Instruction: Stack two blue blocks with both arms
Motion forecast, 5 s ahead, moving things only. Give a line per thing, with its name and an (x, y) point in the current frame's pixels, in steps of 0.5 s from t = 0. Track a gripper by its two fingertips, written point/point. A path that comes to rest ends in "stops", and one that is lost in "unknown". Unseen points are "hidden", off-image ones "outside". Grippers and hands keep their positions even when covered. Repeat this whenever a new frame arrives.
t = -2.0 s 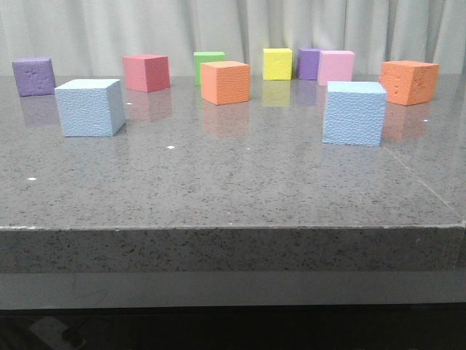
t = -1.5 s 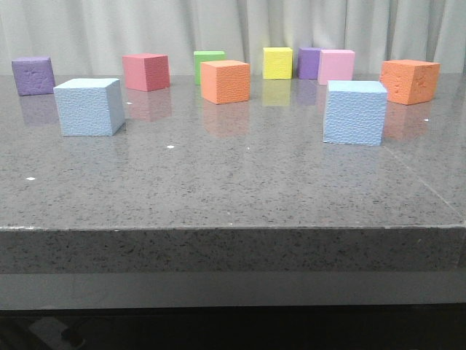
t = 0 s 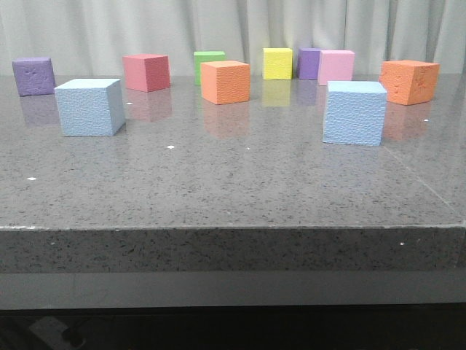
light blue foam block: (355, 113) (355, 113) (355, 113) (355, 113) (355, 113) (355, 113) (354, 113) (353, 112) (340, 111) (306, 105) (272, 99)
robot's right gripper: outside outside outside outside (352, 0)/(407, 11) (318, 50)/(368, 53) (323, 74)/(378, 75) (318, 111)/(368, 111) (318, 108)/(361, 108) (301, 92)/(344, 93) (240, 96)/(284, 98)

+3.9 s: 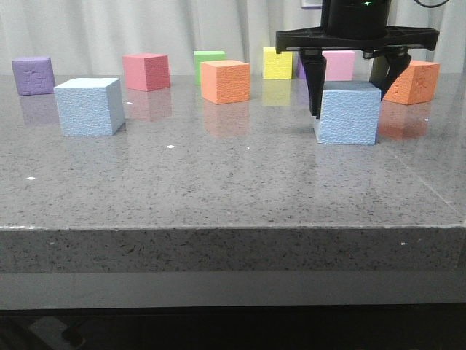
light blue foam block: (347, 112) (313, 106) (279, 100) (263, 103) (260, 111) (258, 117) stops
robot's right gripper: (320, 111)/(364, 112) (310, 91)/(352, 93) (246, 98)/(290, 99) (237, 112)/(280, 115) (233, 111)/(282, 114) (237, 35)/(291, 38) outside outside outside stops

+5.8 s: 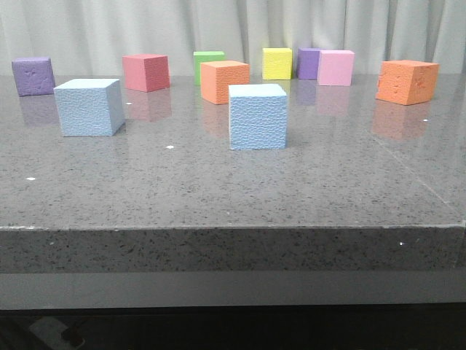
light blue foam block: (90, 107) (90, 107) (90, 107) (90, 100) (92, 61) (124, 37) (205, 39) (259, 41) (261, 48) (263, 64) (262, 64)
robot's left gripper: outside outside (36, 9)/(88, 5) (52, 85)/(101, 83) (60, 83)/(98, 82) outside outside (252, 3)/(259, 22) (253, 1)/(260, 21) outside/(261, 24) outside

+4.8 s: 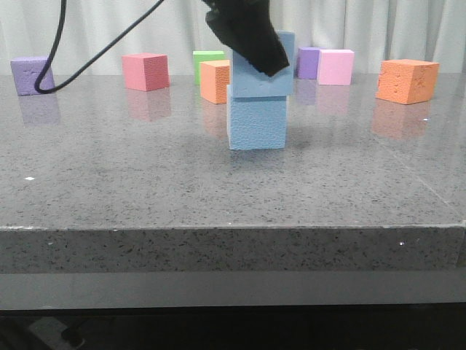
robot's left gripper: outside/(261, 21) outside outside outside outside outside outside outside outside stops

